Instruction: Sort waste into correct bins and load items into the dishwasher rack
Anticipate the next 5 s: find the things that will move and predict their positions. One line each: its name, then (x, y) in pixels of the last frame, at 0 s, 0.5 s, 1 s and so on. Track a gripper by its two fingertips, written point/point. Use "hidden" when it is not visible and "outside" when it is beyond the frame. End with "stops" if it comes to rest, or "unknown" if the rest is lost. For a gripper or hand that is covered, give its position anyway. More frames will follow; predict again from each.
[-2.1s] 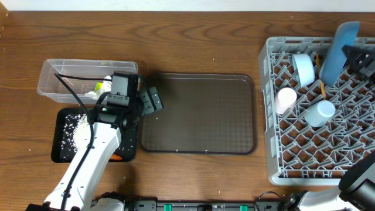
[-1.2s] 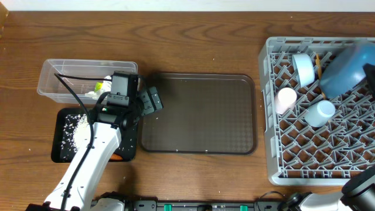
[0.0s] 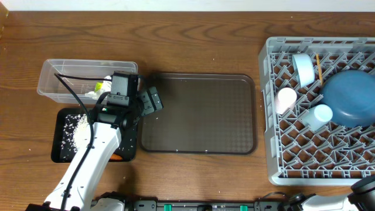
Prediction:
robot's right gripper: outside (349, 49)/(347, 48) (301, 31)/(293, 38) (225, 45)/(229, 50) (205, 73)/(229, 70) (242, 67)/(276, 60) (250, 65)/(287, 57) (251, 65)/(288, 57) (251, 65)/(288, 57) (251, 65)/(288, 57) (261, 71)/(300, 64)

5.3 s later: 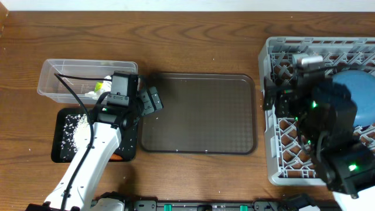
robot's left gripper: (132, 105)/(158, 96) (132, 105)/(158, 96) (132, 105)/(158, 96) (132, 105)/(158, 96) (132, 105)/(158, 96) (132, 105)/(158, 96) (132, 105)/(158, 96) (132, 105)/(158, 96) (132, 105)/(158, 96) (116, 99)/(145, 91) (85, 147)/(116, 140)
robot's right gripper: (265, 79)/(304, 74) (269, 95)/(301, 93) (266, 111)/(296, 109) (263, 120)/(291, 120) (275, 119)/(304, 121) (275, 120)/(307, 119) stops

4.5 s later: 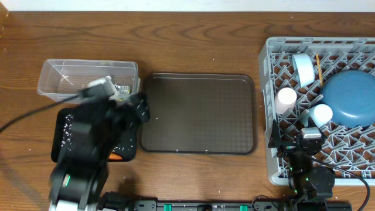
robot's left gripper: (113, 100)/(143, 92) (84, 149)/(116, 143) (88, 159)/(118, 153) (97, 116)/(126, 116) (110, 115)/(136, 115) (111, 120)/(142, 122) (110, 118)/(142, 123) (105, 119)/(137, 122) stops

